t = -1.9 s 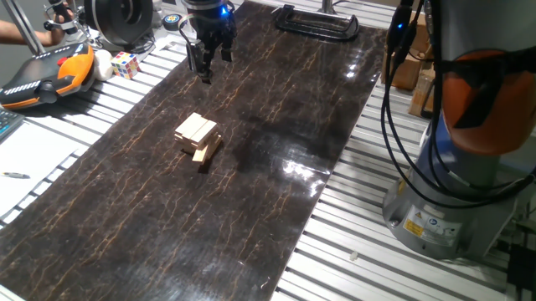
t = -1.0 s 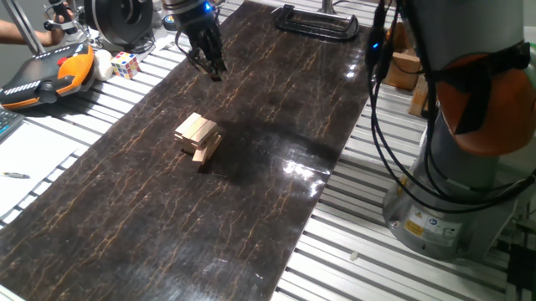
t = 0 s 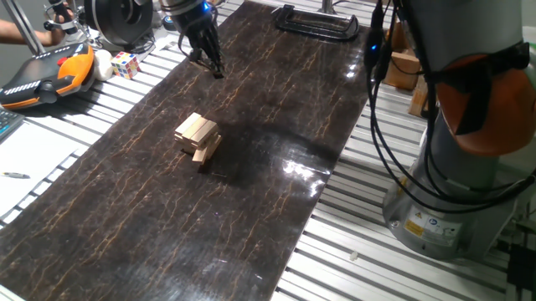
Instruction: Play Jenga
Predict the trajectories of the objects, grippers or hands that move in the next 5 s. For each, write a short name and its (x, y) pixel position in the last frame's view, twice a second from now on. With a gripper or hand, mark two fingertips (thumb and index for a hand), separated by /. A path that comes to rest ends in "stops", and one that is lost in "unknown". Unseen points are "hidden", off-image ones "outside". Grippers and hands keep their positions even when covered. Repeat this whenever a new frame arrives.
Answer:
operator's hand: (60, 18)/(71, 13) (60, 17)/(71, 11) (55, 8)/(68, 2) outside outside outside outside outside outside outside outside
gripper: (220, 76)/(220, 76) (220, 76)/(220, 76) (219, 77)/(219, 76) (219, 77)/(219, 76) (218, 78)/(218, 78) (196, 84)/(196, 84) (177, 106)/(185, 102) (158, 131)/(175, 124) (156, 135)/(174, 130) stops

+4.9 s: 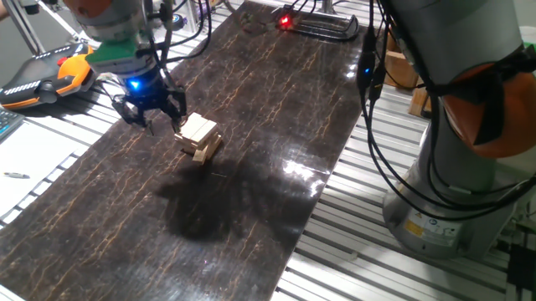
operator's hand: outside outside outside (30, 8)/(46, 2) (33, 10)/(50, 4) (35, 11)/(53, 5) (37, 13)/(56, 6) (38, 14)/(57, 6) stops
gripper: (154, 133)/(176, 131) (151, 136)/(179, 133) (163, 145)/(190, 143) (169, 148)/(199, 147) (174, 152)/(204, 151) (176, 154)/(205, 153) (180, 155)/(209, 155) (182, 157)/(209, 157) (184, 158)/(209, 158) (188, 159)/(209, 159) (191, 159)/(209, 159)

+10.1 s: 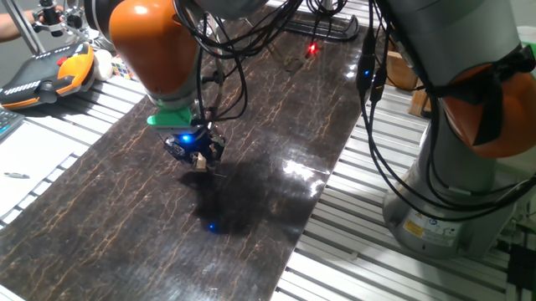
wooden Jenga block: (204, 156) (204, 156) (204, 157) (204, 157) (204, 157) (203, 157) (202, 159) (202, 160) (202, 162) (200, 165) (197, 176)
gripper: (198, 166)/(208, 167) (197, 167)/(208, 167) (197, 167)/(208, 168) (197, 168)/(207, 169) (198, 168)/(208, 169) (197, 168)/(207, 169) (197, 168)/(207, 169) (197, 169)/(206, 171) (196, 170)/(206, 173) (194, 172)/(203, 175) (189, 176)/(200, 180)

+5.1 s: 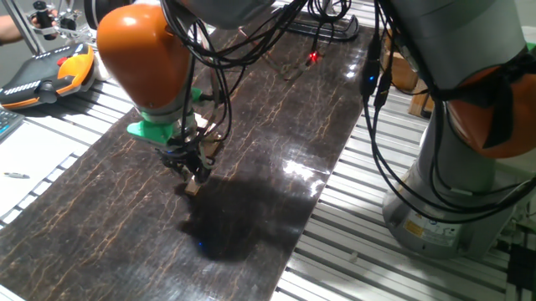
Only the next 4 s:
operator's hand: (35, 21)/(56, 13) (32, 18)/(52, 10) (28, 15)/(48, 7) (21, 11)/(41, 4) (23, 13)/(43, 6) (24, 8)/(41, 2) (26, 9)/(42, 2) stops
gripper: (188, 177)/(199, 181) (182, 176)/(195, 179) (182, 175)/(190, 176) (176, 175)/(177, 175) (176, 171)/(176, 171) (176, 162)/(176, 162) (182, 150)/(182, 150) (187, 143)/(187, 143) (188, 144)/(188, 143)

